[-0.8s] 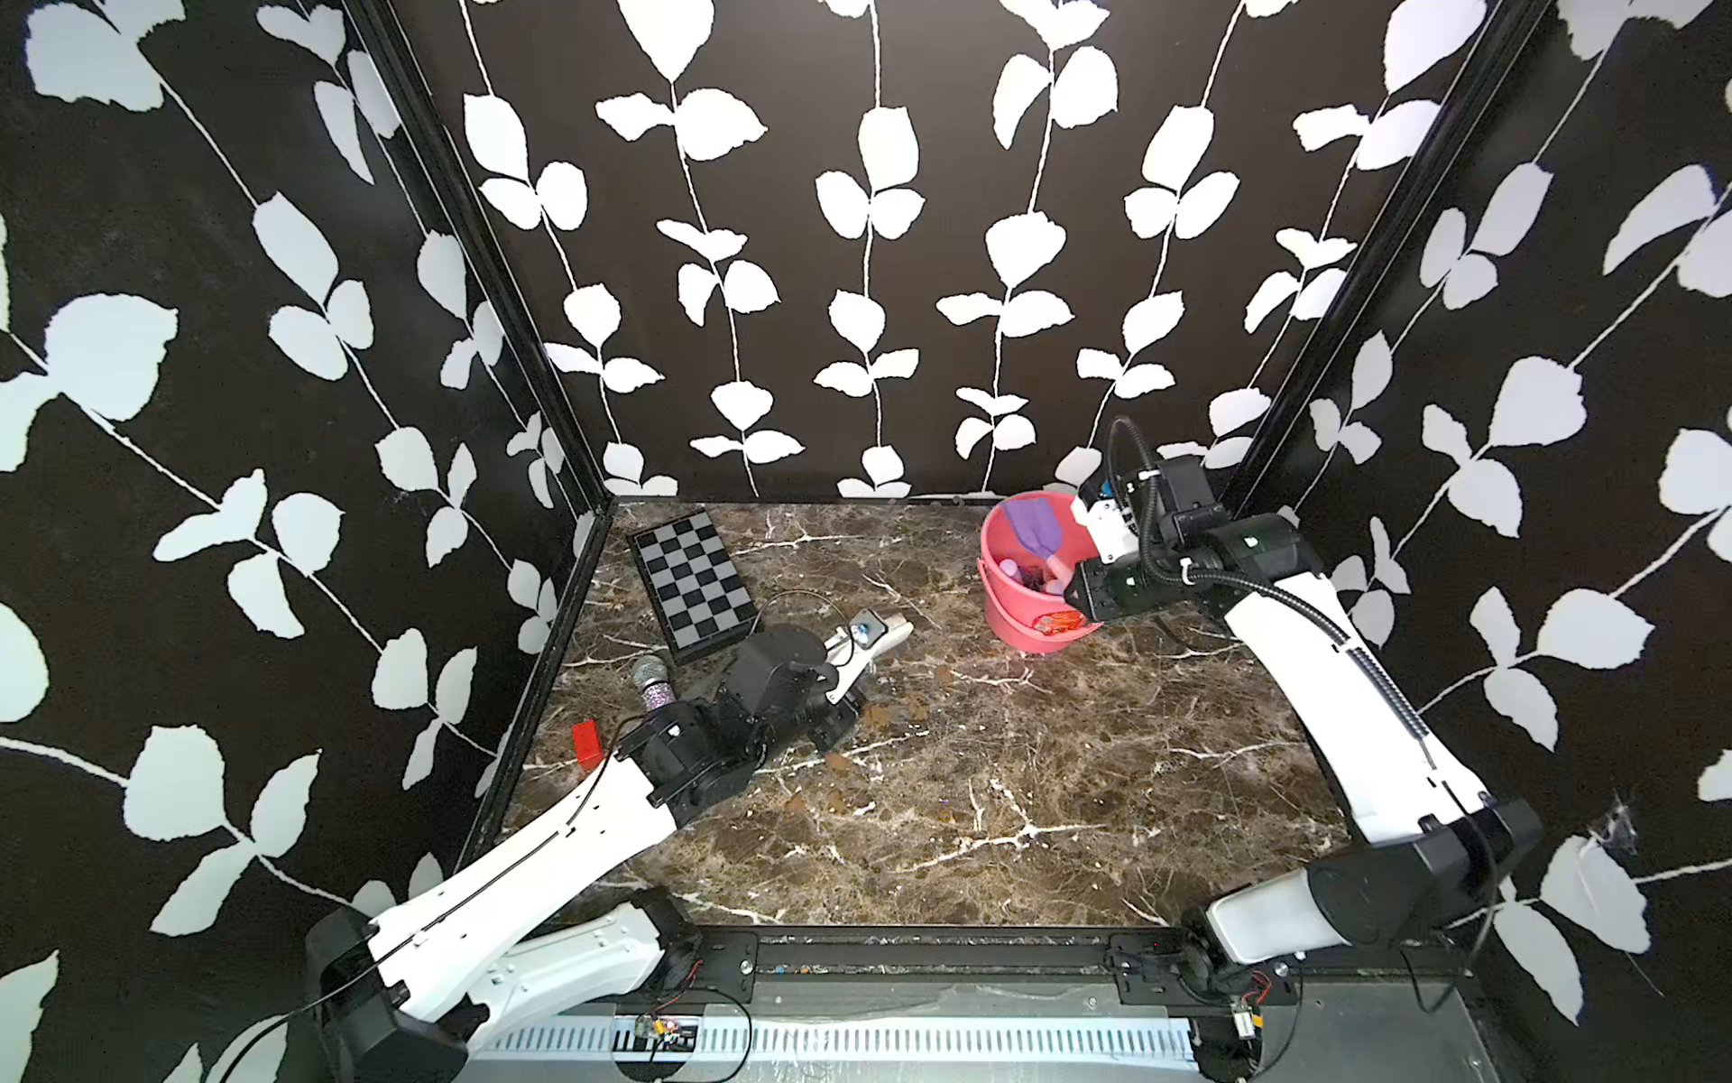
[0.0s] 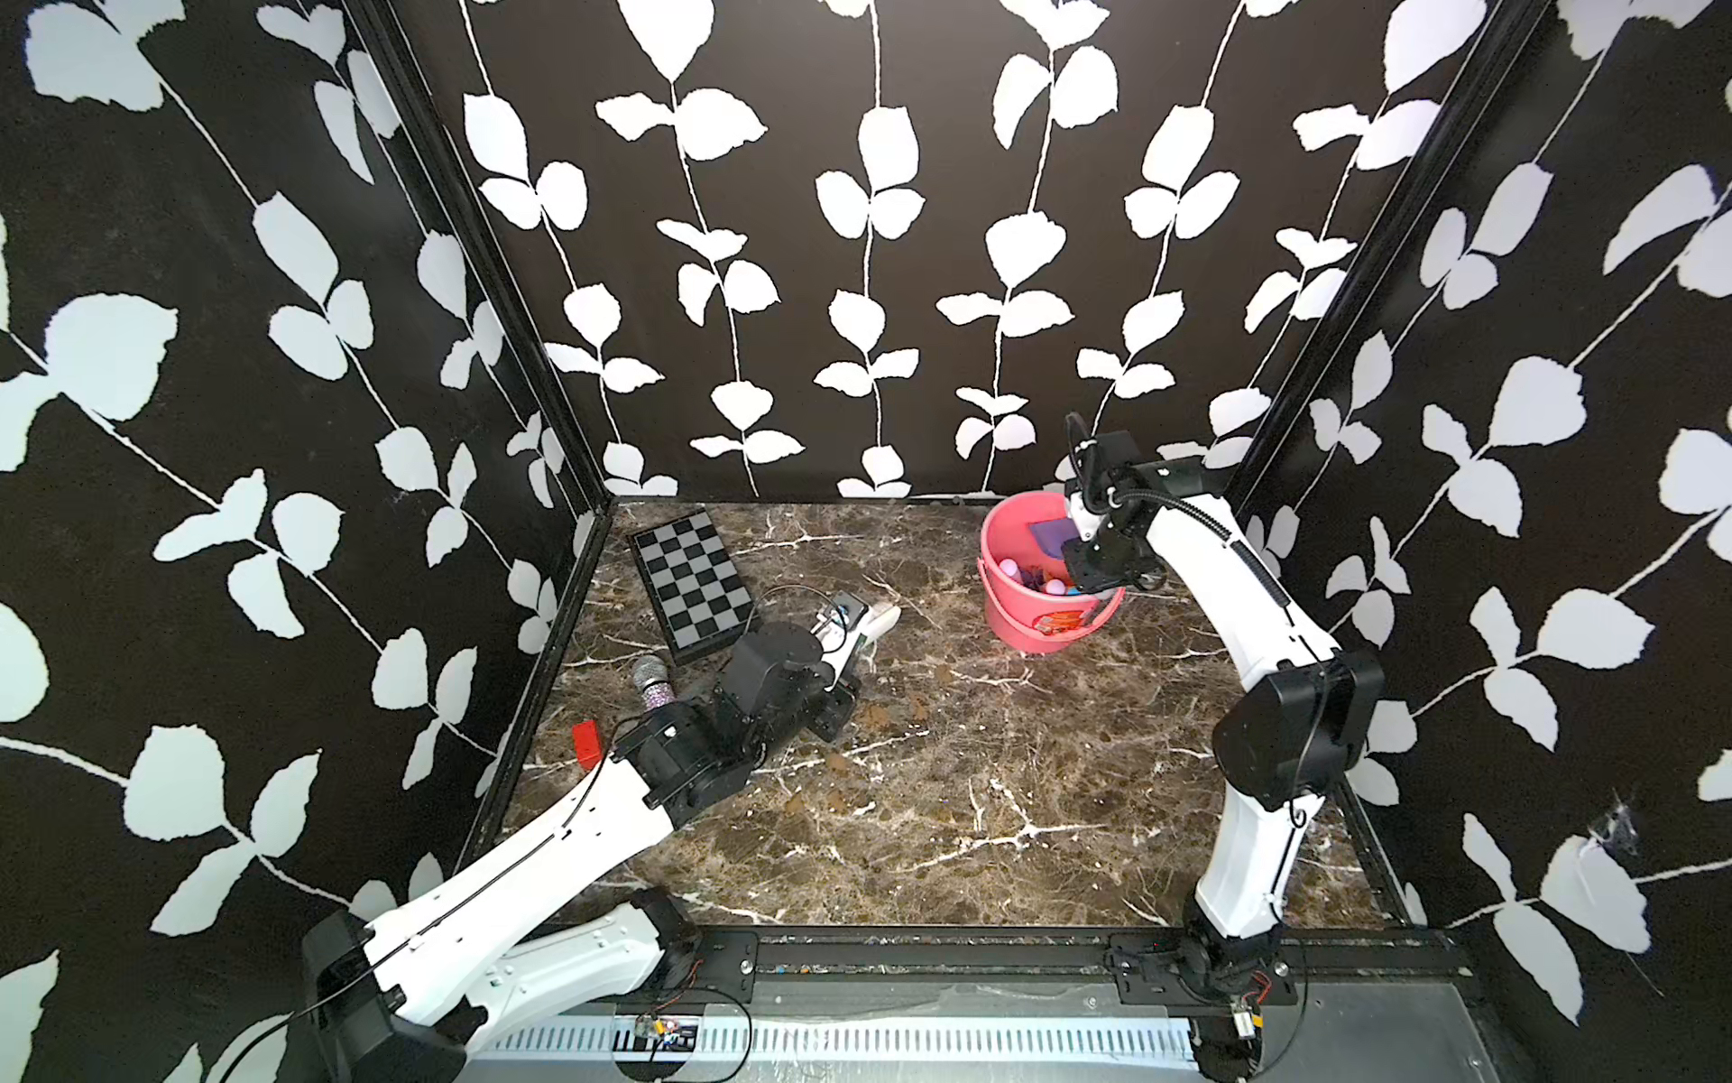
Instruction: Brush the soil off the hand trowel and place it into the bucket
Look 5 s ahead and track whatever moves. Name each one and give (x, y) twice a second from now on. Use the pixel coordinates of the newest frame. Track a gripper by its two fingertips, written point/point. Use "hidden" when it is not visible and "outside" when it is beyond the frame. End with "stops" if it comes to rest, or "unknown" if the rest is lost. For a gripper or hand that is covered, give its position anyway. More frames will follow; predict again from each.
pale green hand brush: (855, 655) (855, 655) (827, 656) (779, 657) (765, 656) (771, 654) (770, 655) (762, 660) (757, 670) (769, 676) (785, 682)
robot's left gripper: (846, 654)/(851, 657) (844, 655)/(849, 658) (839, 652)/(844, 655) (822, 648)/(827, 651) (740, 671)/(744, 669) (774, 649)/(777, 646) (785, 647)/(790, 639) (770, 690)/(783, 672) (746, 698)/(777, 678) (769, 713)/(803, 700) (759, 715)/(802, 714)
robot's right gripper: (1082, 585)/(1095, 583) (1071, 585)/(1086, 582) (1066, 586)/(1088, 582) (1083, 551)/(1111, 548) (1048, 632)/(1075, 629) (1020, 649)/(1046, 645) (1017, 653)/(1043, 649) (1018, 655)/(1045, 651) (1034, 661)/(1063, 656) stops

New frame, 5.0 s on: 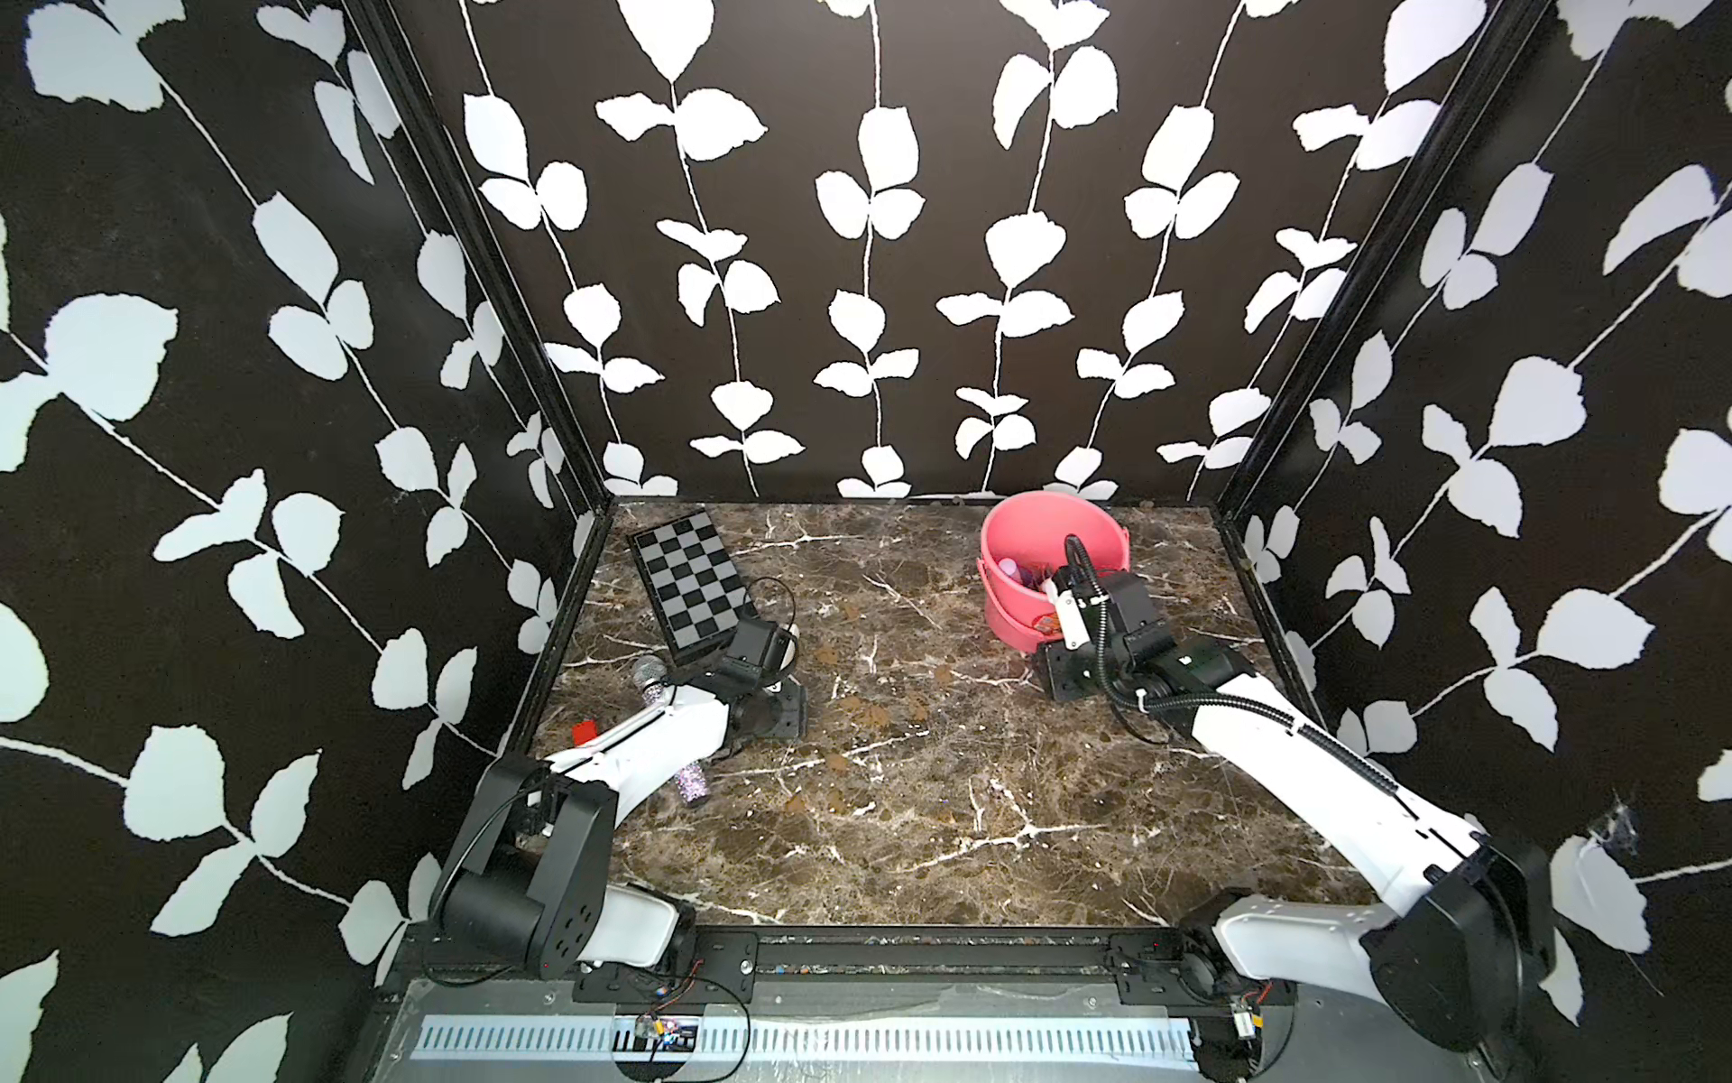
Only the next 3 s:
robot's left gripper: (759, 715)/(802, 714) (732, 667)/(778, 666) (649, 649)/(716, 644) (632, 673)/(698, 673) (643, 645)/(709, 645) (673, 641)/(735, 644) (677, 639)/(739, 644)
robot's right gripper: (1032, 662)/(1062, 657) (1051, 660)/(1090, 654) (1124, 659)/(1201, 664) (1133, 686)/(1203, 687) (1105, 655)/(1171, 651) stops

